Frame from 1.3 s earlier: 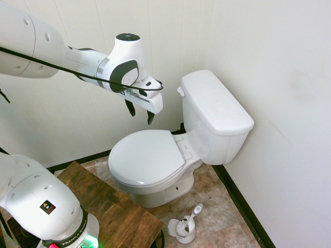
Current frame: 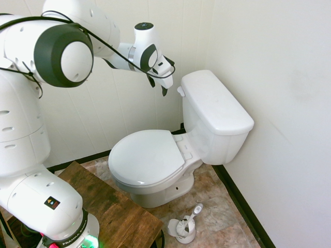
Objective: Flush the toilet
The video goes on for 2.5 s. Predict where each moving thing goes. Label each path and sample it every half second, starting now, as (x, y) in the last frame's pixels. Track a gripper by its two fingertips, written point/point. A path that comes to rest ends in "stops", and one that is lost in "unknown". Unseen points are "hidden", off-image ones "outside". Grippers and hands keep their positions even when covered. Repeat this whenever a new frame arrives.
robot gripper: (154, 87)/(164, 96) (169, 90)/(174, 93) (177, 90)/(179, 91) (179, 89)/(181, 90) (179, 90)/(181, 91) (179, 92)/(182, 94)

